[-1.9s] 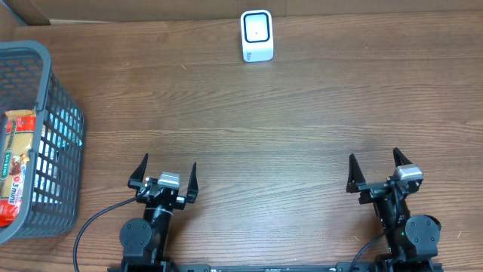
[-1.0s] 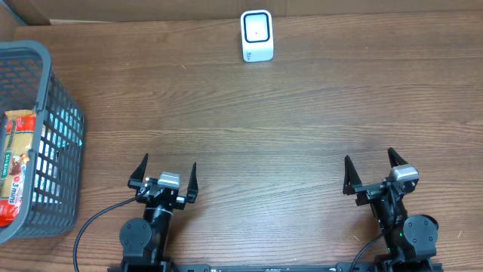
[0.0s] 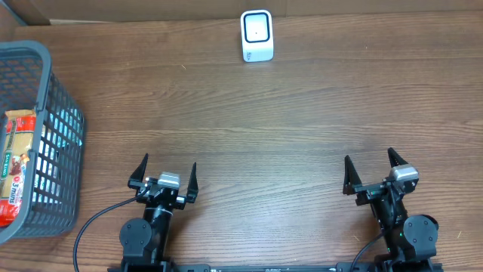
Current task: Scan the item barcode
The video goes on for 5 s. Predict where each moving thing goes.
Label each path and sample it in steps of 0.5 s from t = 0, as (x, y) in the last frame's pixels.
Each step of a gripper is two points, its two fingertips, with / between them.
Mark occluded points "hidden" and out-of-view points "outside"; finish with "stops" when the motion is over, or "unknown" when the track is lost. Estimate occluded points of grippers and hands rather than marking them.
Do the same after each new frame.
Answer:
left gripper: (146, 154)/(195, 162) (146, 154)/(195, 162) (146, 153)/(195, 162) (148, 154)/(197, 162) (149, 154)/(197, 162) (144, 152)/(194, 160) (141, 136)/(194, 148) (143, 110)/(190, 118) (147, 82)/(186, 83) (104, 102)/(140, 104) (62, 122)/(95, 124)

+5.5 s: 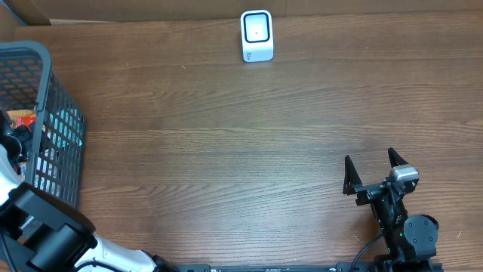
white tube with gold cap: (47, 160) (47, 160) (46, 159) (21, 142) (7, 138) (16, 141) (38, 151) (47, 155) (46, 155) (10, 135) (75, 95)
left gripper: (19, 142)/(50, 145) (23, 144)/(51, 150) (29, 142)/(47, 146) (11, 130)/(24, 134) outside (14, 132)/(29, 136) (20, 135)/(43, 141) (25, 139)/(54, 145) (32, 141)/(48, 146) outside outside

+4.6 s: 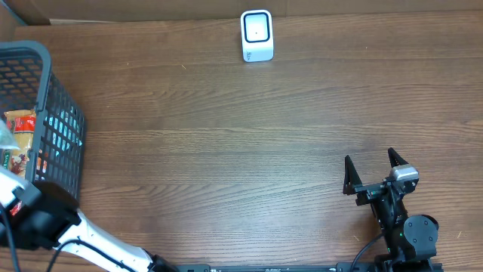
white tube with gold cap: (1, 130) (93, 87) (190, 77) (263, 114) (284, 135) (289, 141) stops
left gripper: outside outside (181, 76)/(199, 77) (255, 111)/(270, 113) (273, 128)/(297, 133) (222, 115)/(259, 122) (99, 80)/(132, 84) (2, 59)/(32, 59) (13, 88)/(43, 91) (23, 118)/(54, 122) (35, 128)/(62, 132)

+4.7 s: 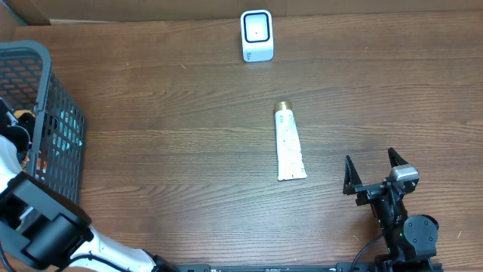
teal packet: (63, 130) (64, 130) (58, 126) (78, 90) (147, 64) (253, 117) (260, 149) stops
small orange packet: (40, 165) hidden hidden hidden hidden (43, 178) stops
left gripper: (27, 130)/(59, 134) (40, 127)/(64, 131) (44, 122)/(60, 125) (67, 89)/(78, 96) (139, 64)/(149, 75) (245, 112)/(257, 116) (251, 141)/(269, 138) outside outside outside (26, 167)/(50, 166)

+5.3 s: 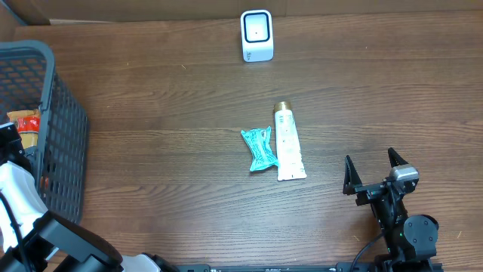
small orange packet: (43, 178) (43, 178) (43, 178) (43, 178) hidden (17, 162) (3, 83) (164, 85) (232, 125) (231, 144) (231, 144)
left gripper: (26, 166)/(50, 165) (27, 163)/(50, 166) (27, 162)/(51, 166) (32, 169)/(51, 172) (32, 169)/(44, 172) (13, 158)/(25, 162) (0, 89)/(6, 98) (157, 79)/(165, 86) (225, 121)/(239, 122) (220, 138)/(243, 138) (151, 57)/(185, 57)

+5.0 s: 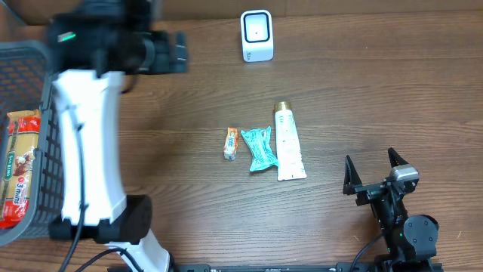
red and yellow spaghetti pack: (19, 168) (19, 168) (19, 168) (19, 168) (19, 168) (18, 167) (18, 167) (17, 166) (14, 151) (10, 125) (6, 102)
left gripper: (151, 57)/(185, 57) outside outside (0, 140)/(15, 136) (3, 141)/(24, 138) (7, 140)/(32, 140) (10, 139)/(35, 142) (14, 139)/(32, 141) outside outside outside

